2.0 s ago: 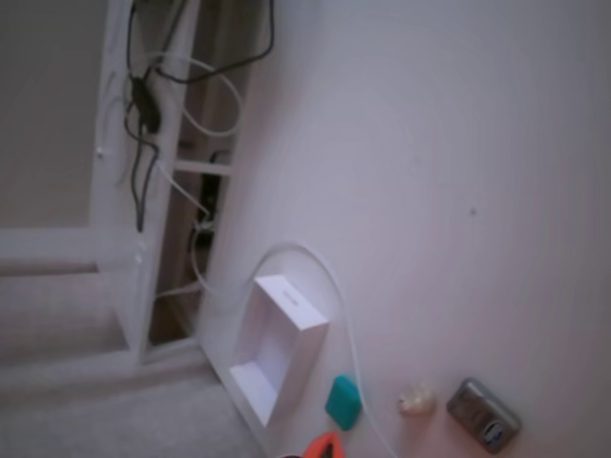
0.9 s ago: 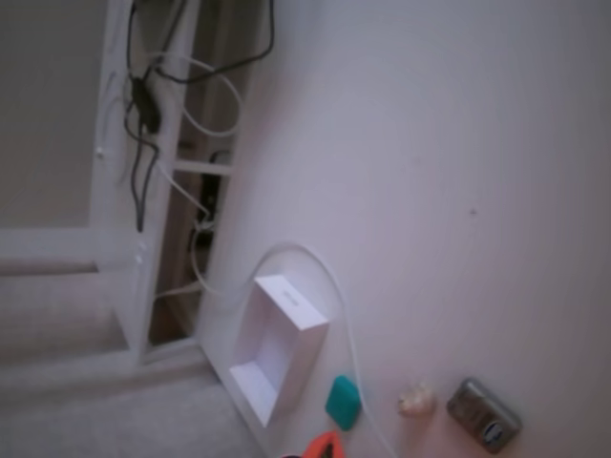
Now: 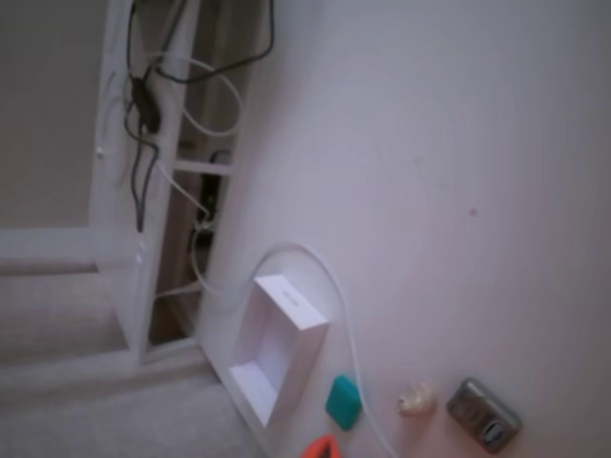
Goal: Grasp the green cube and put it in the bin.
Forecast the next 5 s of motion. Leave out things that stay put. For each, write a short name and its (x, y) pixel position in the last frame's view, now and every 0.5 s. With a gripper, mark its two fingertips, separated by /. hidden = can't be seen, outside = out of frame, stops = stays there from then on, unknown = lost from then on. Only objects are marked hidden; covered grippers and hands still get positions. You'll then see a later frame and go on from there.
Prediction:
orange gripper: (327, 437)/(332, 437) outside outside outside (258, 420)/(297, 433) (248, 415)/(289, 425) (238, 409)/(281, 418) (245, 407)/(288, 420) (256, 406)/(299, 425) (267, 405)/(310, 430) (272, 405)/(316, 435)

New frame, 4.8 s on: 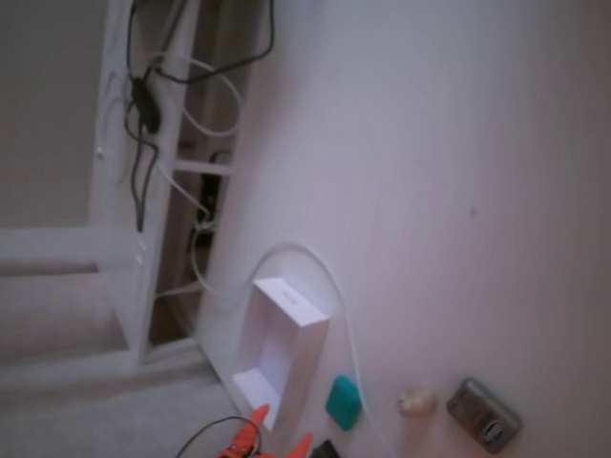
teal green block: (344, 402) (344, 402) (344, 389) (344, 385) (342, 373) (339, 362) (337, 357) (337, 357) (339, 357) (340, 358) (327, 362)
orange gripper: (267, 406)/(310, 434) (280, 405)/(324, 436) (305, 387)/(347, 419) (311, 380)/(350, 414) (310, 363)/(354, 397) (309, 347)/(354, 381) (310, 338)/(354, 373) (316, 341)/(355, 375) (321, 347)/(355, 377) (322, 348)/(355, 377) (309, 353)/(343, 379)

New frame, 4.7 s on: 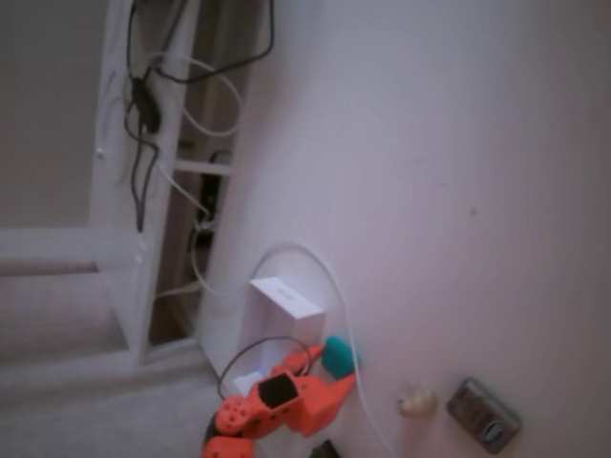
teal green block: (340, 358) (318, 365) (296, 372) (229, 344) (262, 334) stops
orange gripper: (322, 348)/(355, 377) (300, 356)/(336, 380) (279, 364)/(316, 384) (209, 345)/(250, 345) (195, 351)/(253, 345) (165, 401)/(231, 384) (136, 450)/(208, 422) (168, 446)/(235, 419) (201, 442)/(262, 417) (268, 421)/(294, 416) (319, 427)/(325, 427)

